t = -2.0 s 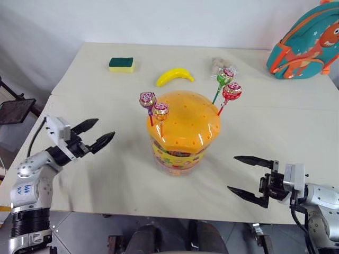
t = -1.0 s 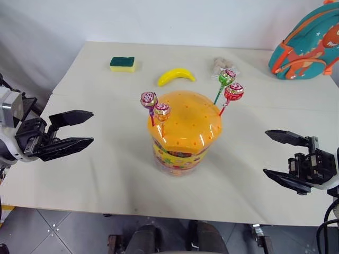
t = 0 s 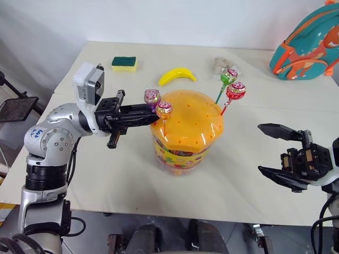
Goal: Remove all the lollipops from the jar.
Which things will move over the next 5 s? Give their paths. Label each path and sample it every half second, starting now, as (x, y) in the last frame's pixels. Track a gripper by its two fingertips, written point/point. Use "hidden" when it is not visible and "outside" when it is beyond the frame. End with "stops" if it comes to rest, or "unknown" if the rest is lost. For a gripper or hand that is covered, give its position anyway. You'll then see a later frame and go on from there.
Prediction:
purple lollipop: (153, 103) (81, 57) (64, 161) (77, 173) (77, 172) (84, 167) (86, 166) (79, 171) (82, 168) (78, 171) (79, 171)
orange lollipop: (164, 115) (158, 113) (162, 114) (150, 115) (154, 115) (163, 113) (166, 112) (110, 90) (68, 160) (75, 165) (75, 165)
red lollipop: (234, 95) (229, 97) (234, 99) (223, 98) (227, 98) (235, 98) (239, 98) (229, 97) (235, 98) (229, 98) (230, 98)
green lollipop: (227, 83) (222, 84) (227, 85) (216, 84) (220, 85) (228, 85) (231, 85) (221, 84) (228, 85) (222, 85) (223, 85)
left gripper: (157, 110)/(159, 117) (93, 65)/(95, 67) (67, 165)/(69, 166) (62, 169)/(72, 174) (125, 126)/(121, 152) (160, 104)/(160, 141) (173, 115)/(172, 130) (116, 93)/(118, 97) (71, 161)/(74, 163) (67, 161)/(75, 167) (52, 117)/(68, 136)
right gripper: (257, 126)/(258, 167) (260, 124)/(258, 165) (247, 145)/(247, 187) (255, 144)/(253, 183) (276, 137)/(277, 177) (298, 133)/(296, 176) (296, 131)/(292, 176) (286, 126)/(282, 171) (258, 139)/(257, 180) (257, 141)/(254, 176) (258, 109)/(252, 140)

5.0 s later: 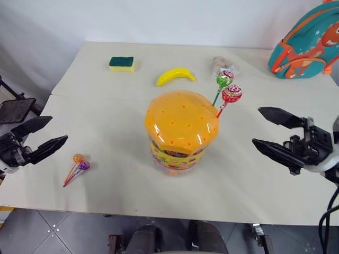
red lollipop: (230, 98) (228, 99) (233, 100) (281, 103) (291, 155) (291, 148) (290, 146) (288, 146) (290, 146) (288, 144) (286, 142)
green lollipop: (223, 85) (222, 85) (220, 85) (227, 87) (222, 86) (220, 85) (222, 86) (219, 86) (280, 49) (289, 134) (279, 126)
left gripper: (52, 117)/(68, 136) (91, 119)/(100, 145) (105, 120)/(113, 147) (117, 125)/(121, 156) (130, 135)/(130, 168) (121, 126)/(123, 156) (90, 106)/(96, 131) (93, 116)/(101, 141) (102, 113)/(110, 141) (124, 132)/(126, 165) (119, 130)/(121, 164)
right gripper: (258, 109)/(252, 140) (224, 101)/(220, 130) (222, 105)/(220, 111) (274, 108)/(273, 110) (292, 160)/(290, 162) (296, 139)/(280, 156) (230, 86)/(220, 114) (213, 91)/(209, 99) (270, 57)/(268, 60) (291, 135)/(288, 138) (305, 135)/(289, 148)

